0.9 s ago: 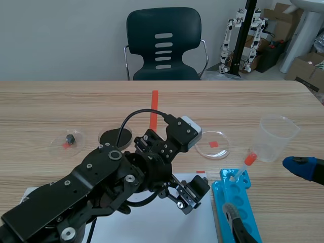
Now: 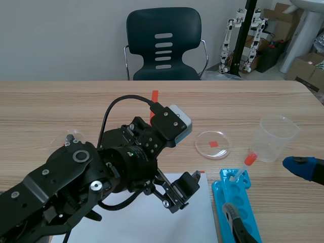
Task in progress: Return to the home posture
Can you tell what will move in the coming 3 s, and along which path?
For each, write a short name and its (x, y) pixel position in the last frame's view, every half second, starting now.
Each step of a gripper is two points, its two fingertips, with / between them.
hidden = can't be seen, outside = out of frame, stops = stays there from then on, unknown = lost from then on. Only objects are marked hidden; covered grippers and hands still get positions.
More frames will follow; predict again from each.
left gripper: (164, 140)/(197, 174) (114, 139)/(145, 179) (52, 144)/(88, 191) (24, 131)/(68, 180) (20, 127)/(66, 176) stops

